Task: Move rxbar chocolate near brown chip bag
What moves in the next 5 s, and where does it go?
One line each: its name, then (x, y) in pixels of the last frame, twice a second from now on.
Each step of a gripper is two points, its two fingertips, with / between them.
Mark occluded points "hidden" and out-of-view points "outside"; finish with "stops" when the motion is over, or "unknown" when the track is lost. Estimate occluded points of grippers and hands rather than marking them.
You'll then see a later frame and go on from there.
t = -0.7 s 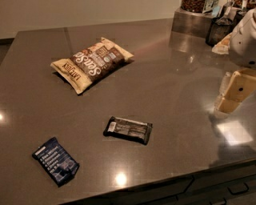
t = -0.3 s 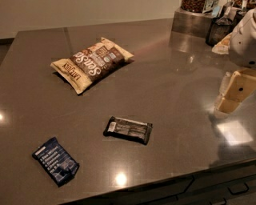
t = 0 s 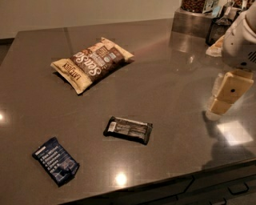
black chocolate rxbar: (128, 130) (128, 130) (128, 130) (128, 130) (128, 130) (128, 130) (128, 129) (127, 122) (127, 102) (124, 88) (121, 81)
robot gripper: (211, 118)/(208, 53) (180, 123)/(180, 60) (160, 132)/(161, 71) (144, 144)/(148, 84) (129, 156)/(134, 96) (124, 152)/(128, 106) (122, 143)/(125, 116) (121, 129)/(123, 117) (120, 108)/(122, 98) (117, 92)/(120, 83) (115, 85)/(117, 76)

